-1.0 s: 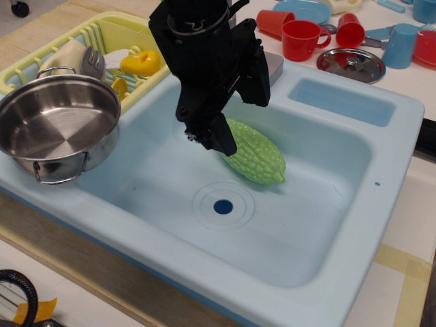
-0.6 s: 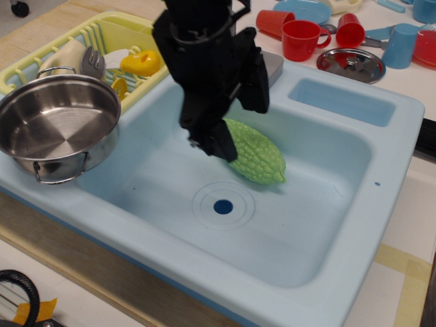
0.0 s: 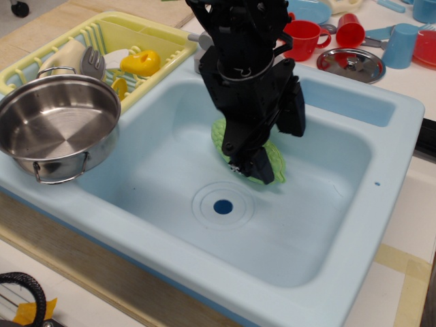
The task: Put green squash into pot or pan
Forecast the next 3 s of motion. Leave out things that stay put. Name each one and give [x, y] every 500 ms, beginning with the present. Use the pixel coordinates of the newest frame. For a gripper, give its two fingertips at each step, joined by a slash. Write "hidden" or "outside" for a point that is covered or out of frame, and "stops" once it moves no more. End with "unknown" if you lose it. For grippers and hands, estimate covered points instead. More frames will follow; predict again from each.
bumpy green squash: [249, 151] [249, 152] [251, 155] [248, 163] [231, 147] [182, 109] [127, 71]
stainless steel pot: [58, 126] [58, 126] [59, 126] [59, 126] [59, 126] [56, 126] [40, 128]
black robot gripper: [268, 181]/[299, 134] [249, 175]/[278, 129] [244, 185]/[270, 138] [242, 193]/[266, 146] [224, 181]/[249, 128] [181, 146]/[201, 87] [131, 110]/[149, 48]

